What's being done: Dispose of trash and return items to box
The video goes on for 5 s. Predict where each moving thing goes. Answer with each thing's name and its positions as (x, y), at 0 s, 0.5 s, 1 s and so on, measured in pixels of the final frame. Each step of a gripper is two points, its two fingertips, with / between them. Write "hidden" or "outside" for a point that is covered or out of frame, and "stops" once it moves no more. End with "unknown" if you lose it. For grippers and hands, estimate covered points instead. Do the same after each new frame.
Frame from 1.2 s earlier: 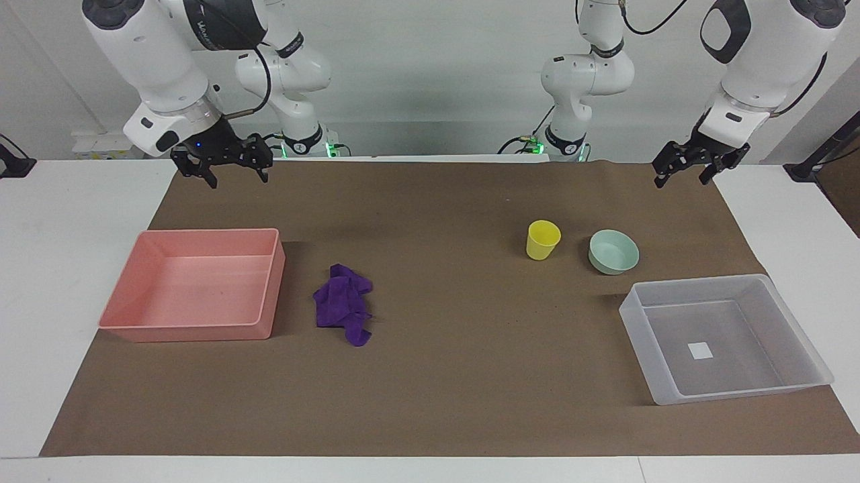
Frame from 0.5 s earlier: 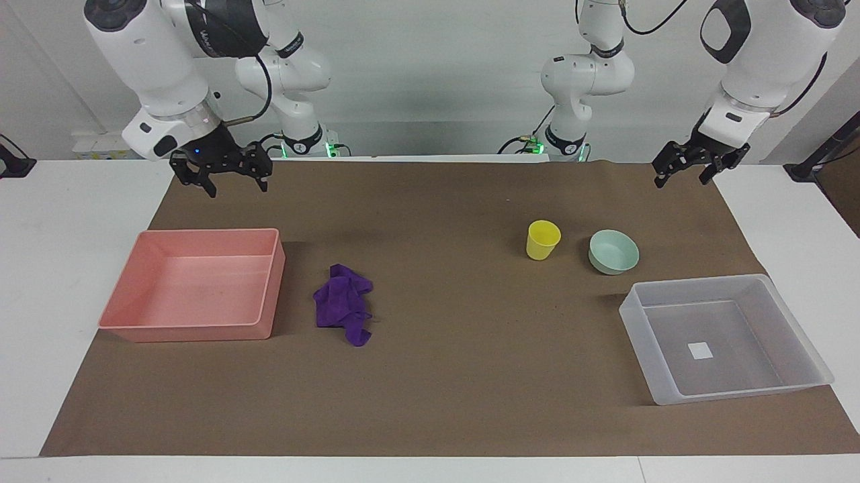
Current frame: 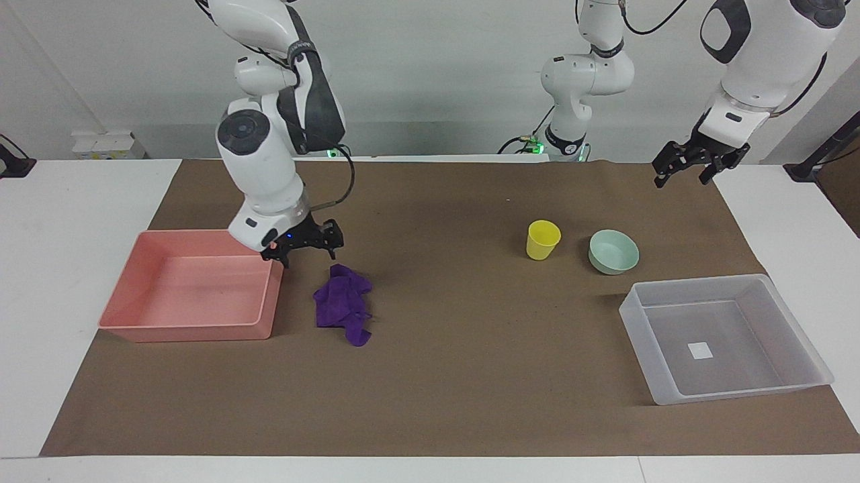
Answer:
purple cloth: (343, 303) (343, 303) (345, 311) (333, 310) (283, 279) (220, 265) (218, 278) (222, 287) stops
pale green bowl: (614, 251) (614, 251) (614, 251) (614, 251) (613, 239) (624, 240) (667, 261) (697, 328) (691, 349) stops
robot's left gripper: (661, 185)/(703, 181) (660, 184)/(701, 181) (652, 221)/(687, 215) (616, 232)/(647, 226) (626, 245)/(632, 244) (646, 235)/(647, 235) (695, 241)/(697, 241) (719, 325)/(720, 325) (705, 340)/(714, 336) (687, 267)/(719, 256) (570, 229)/(604, 223)
robot's right gripper: (284, 261)/(327, 253) (319, 297)/(357, 290) (331, 304)/(347, 302) (324, 300)/(329, 299) (271, 263)/(277, 262) (208, 257)/(213, 256) (211, 269)/(217, 269) (196, 272)/(224, 270) (192, 237)/(235, 232) (194, 195)/(240, 189) (196, 178)/(243, 172)

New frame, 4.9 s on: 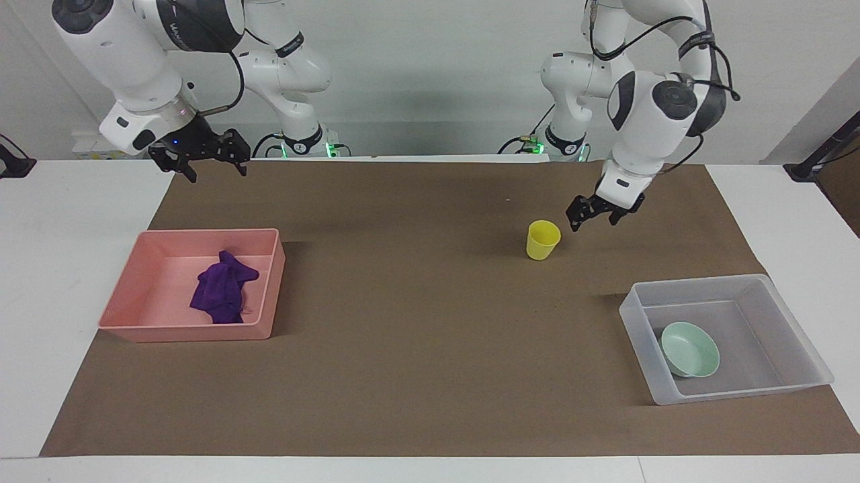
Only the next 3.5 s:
yellow cup: (543, 239) (543, 239) (544, 240) (576, 247) (661, 279) (694, 322) (695, 337) (693, 335)
robot's left gripper: (577, 230)/(612, 223) (543, 232)/(575, 227) (554, 238)/(559, 238) (580, 243)/(581, 242) (677, 274)/(678, 274) (708, 314)/(709, 313) (699, 325)/(712, 319) (694, 259)/(732, 248)

